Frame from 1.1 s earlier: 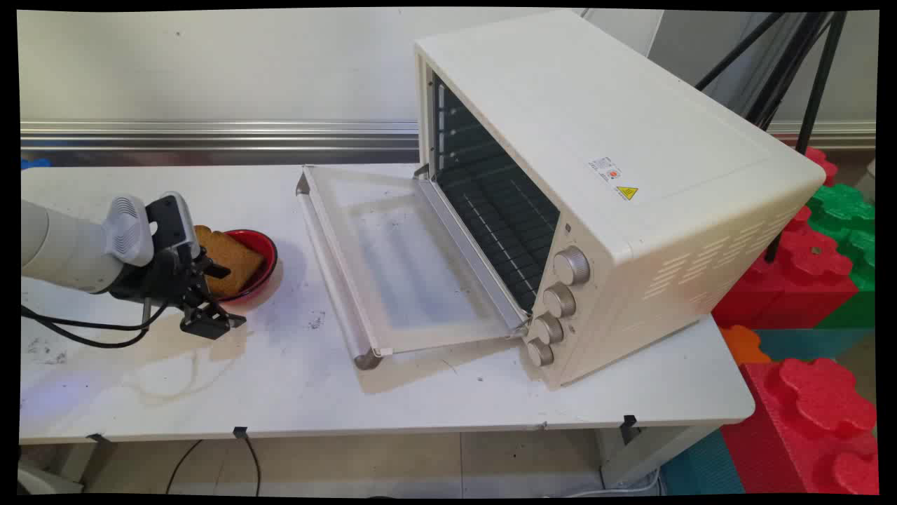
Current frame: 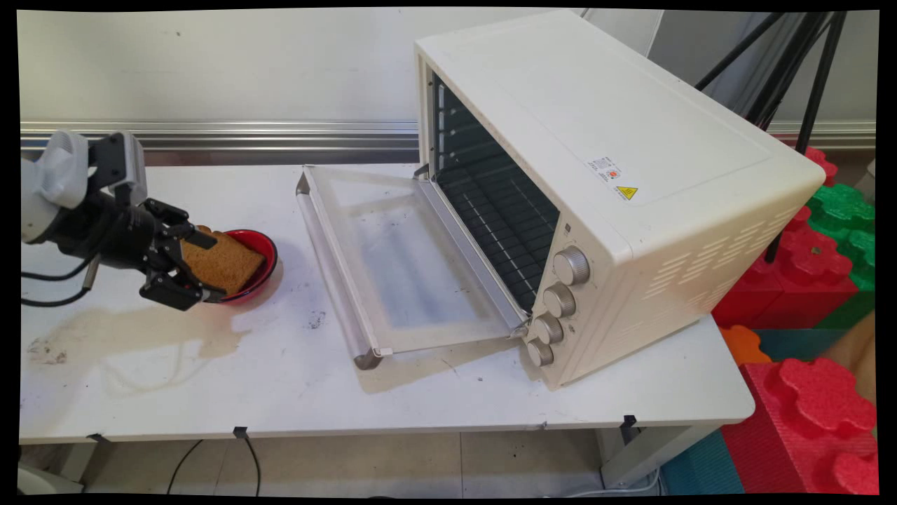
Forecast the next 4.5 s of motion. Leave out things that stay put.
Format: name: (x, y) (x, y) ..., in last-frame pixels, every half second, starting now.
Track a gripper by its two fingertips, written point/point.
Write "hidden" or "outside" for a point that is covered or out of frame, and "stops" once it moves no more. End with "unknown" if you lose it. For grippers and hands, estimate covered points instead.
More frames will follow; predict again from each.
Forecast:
glass toaster oven door: (402, 260) (402, 260) (402, 260) (402, 260) (402, 260) (402, 260) (402, 258) (406, 250) (414, 238) (428, 225)
robot gripper: (224, 295)/(214, 243) (237, 287)/(226, 233) (259, 290)/(249, 241) (284, 294)/(274, 254) (308, 296)/(301, 267) (321, 287)/(319, 277) (334, 278)/(332, 273) (349, 265)/(346, 260) (367, 247)/(364, 240) (391, 223)/(388, 217)

